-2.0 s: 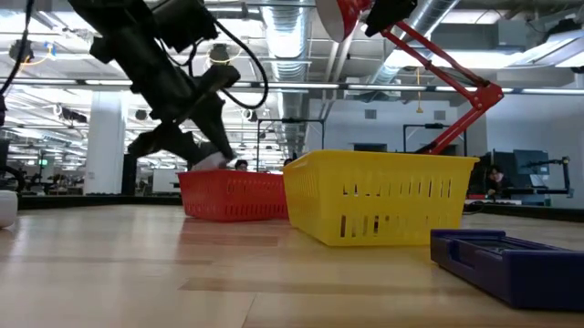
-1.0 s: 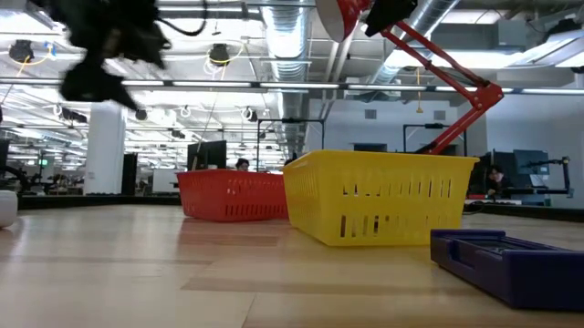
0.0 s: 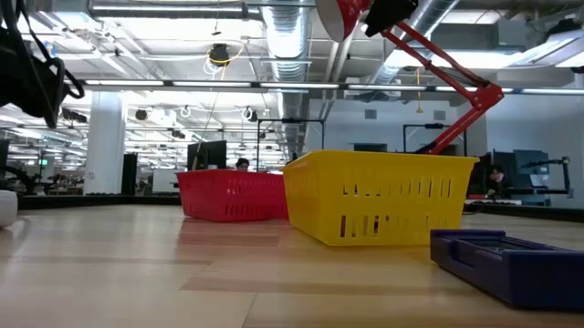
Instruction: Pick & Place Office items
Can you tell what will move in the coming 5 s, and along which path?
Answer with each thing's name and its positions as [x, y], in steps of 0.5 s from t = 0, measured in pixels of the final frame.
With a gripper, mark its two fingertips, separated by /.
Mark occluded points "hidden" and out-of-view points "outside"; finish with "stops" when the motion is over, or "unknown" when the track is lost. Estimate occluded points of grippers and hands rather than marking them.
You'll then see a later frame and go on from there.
black and white rounded item: [2, 209] [2, 209] [4, 209] [17, 210] [23, 211] stops
robot's left gripper: outside outside outside outside [126, 74]/[136, 55] outside outside outside outside outside outside
robot's right gripper: [367, 24]/[367, 34] [367, 24]/[367, 34] [367, 24]/[367, 34] [356, 14]/[359, 26] outside outside outside outside outside outside outside

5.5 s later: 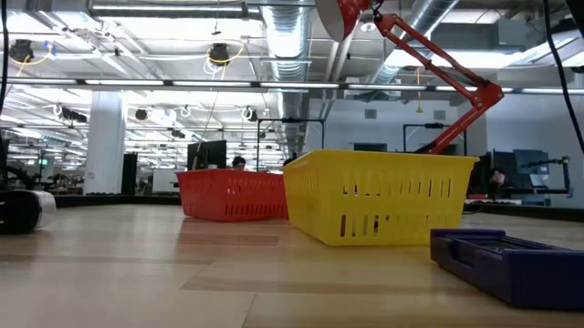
robot's right gripper: outside outside outside outside [365, 64]/[365, 64] [367, 177]/[367, 177] [374, 126]/[368, 139] outside/[541, 51] outside outside outside

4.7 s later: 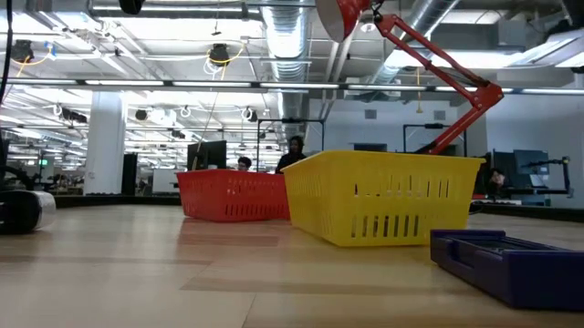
robot's right gripper: outside outside outside outside [374, 113]/[377, 124] [337, 114]/[348, 133] [444, 82]/[430, 106] outside outside outside outside

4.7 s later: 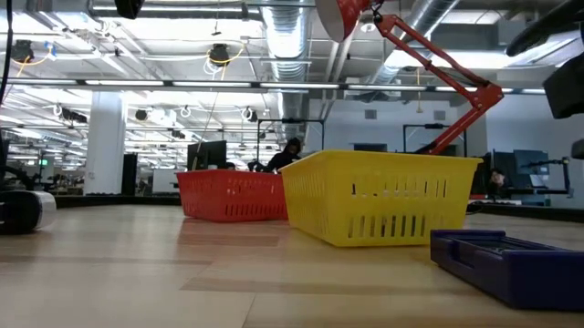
black whiteboard eraser: hidden hidden hidden [461, 72] [301, 83] [243, 149] hidden hidden hidden hidden hidden
robot's right gripper: outside outside outside [435, 65]/[426, 80] [301, 81]/[304, 89] [241, 146]/[245, 151] [248, 160]/[254, 166] [264, 112]/[274, 124] [341, 55]/[356, 67] [504, 0]/[533, 17] outside

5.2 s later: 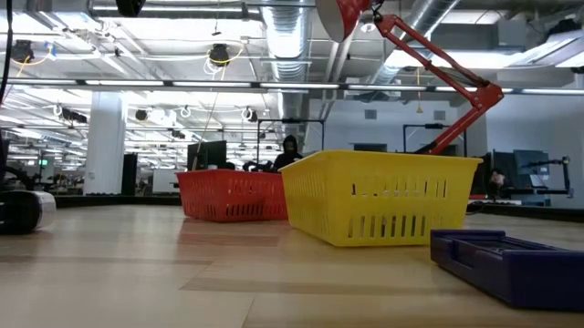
blue stapler: hidden hidden hidden hidden hidden hidden hidden hidden hidden [308, 41] [259, 89]
robot's right gripper: outside outside outside outside outside outside outside outside outside/[423, 26] [316, 42]/[317, 56] [261, 90]/[266, 99]

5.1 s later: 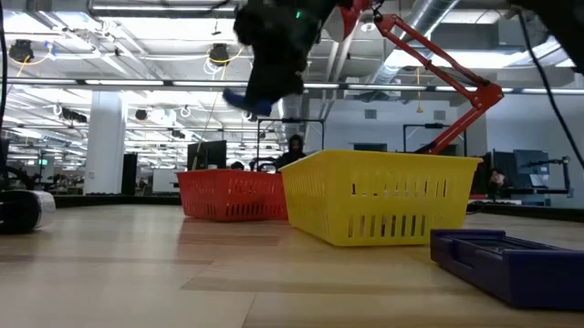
blue stapler: [247, 101] [240, 159] hidden hidden hidden hidden hidden hidden hidden hidden hidden
robot's right gripper: [250, 102]/[255, 109] [249, 169]/[252, 170] [253, 176]/[257, 178] [262, 114]/[271, 124] [297, 37]/[315, 60] outside [404, 79]/[506, 97] [396, 211]/[508, 217] [427, 258]/[568, 270] [438, 287]/[569, 297] [486, 252]/[546, 252]

